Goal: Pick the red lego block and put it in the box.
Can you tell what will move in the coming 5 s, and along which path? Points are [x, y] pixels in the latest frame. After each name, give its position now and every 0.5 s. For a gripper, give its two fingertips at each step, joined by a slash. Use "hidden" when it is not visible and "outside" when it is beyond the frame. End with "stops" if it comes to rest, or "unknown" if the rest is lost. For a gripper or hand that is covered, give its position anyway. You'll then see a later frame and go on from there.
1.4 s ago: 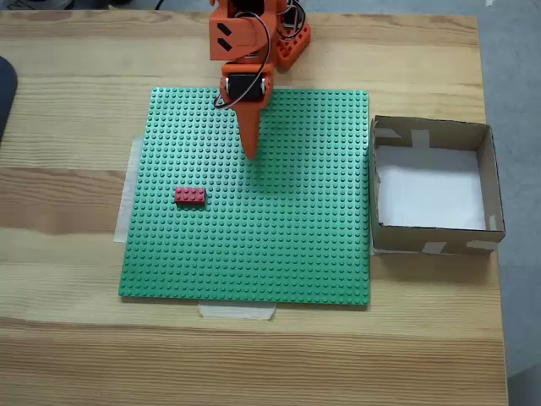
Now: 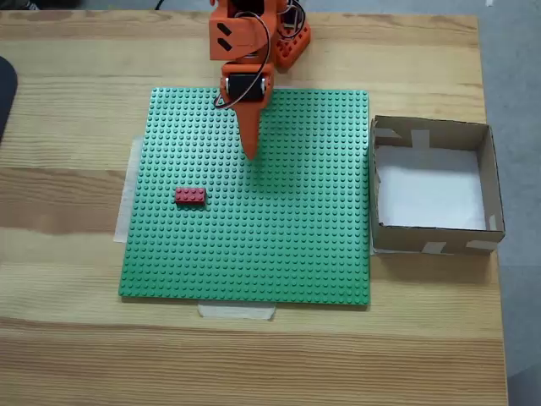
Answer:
orange gripper: [251, 158]/[251, 156] [251, 158]/[251, 156] [251, 158]/[251, 156] [251, 158]/[251, 156] [251, 158]/[251, 156] [251, 158]/[251, 156] [251, 158]/[251, 156] [248, 158]/[249, 156] [237, 151]/[237, 149] [194, 151]/[194, 150] [180, 154]/[181, 151]

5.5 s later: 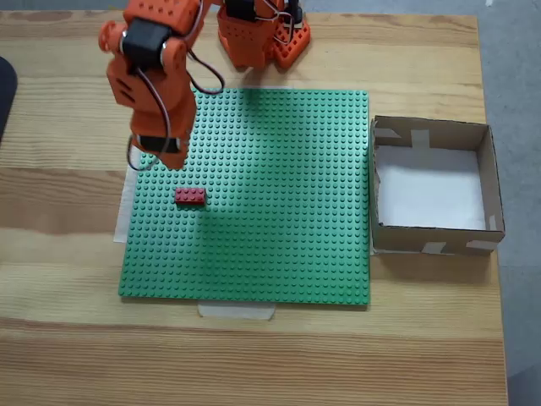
orange gripper: [176, 167]/[178, 164] [177, 191]/[179, 171] [179, 210]/[181, 178] [181, 213]/[184, 183] [182, 215]/[185, 186] [185, 218]/[187, 191] [186, 215]/[188, 191] [187, 212]/[188, 191] [188, 209]/[188, 191] [188, 206]/[188, 191] [192, 202]/[193, 189]

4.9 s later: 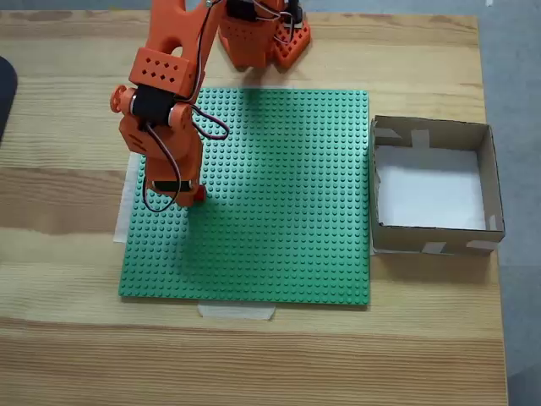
red lego block: [190, 195] [214, 188] [237, 182] [277, 171] [343, 155] [409, 139] [435, 142] [434, 155] [436, 164] [437, 167] [435, 169]
orange gripper: [188, 204]/[188, 190] [211, 196]/[212, 183] [234, 188]/[235, 177] [277, 177]/[276, 166] [347, 161]/[343, 150] [418, 145]/[410, 134] [445, 147]/[436, 136] [444, 160]/[435, 150] [445, 169]/[437, 158] stops

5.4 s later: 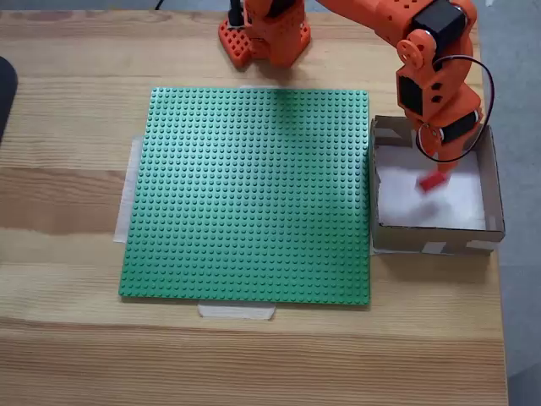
red lego block: [432, 181] [424, 195] stops
orange gripper: [445, 172]/[430, 154] [445, 172]/[431, 153] [388, 142]/[381, 132] [332, 120]/[331, 117] [283, 132]/[283, 130] [253, 141]/[253, 140] [251, 148]/[251, 146] [251, 153]/[251, 151] stops

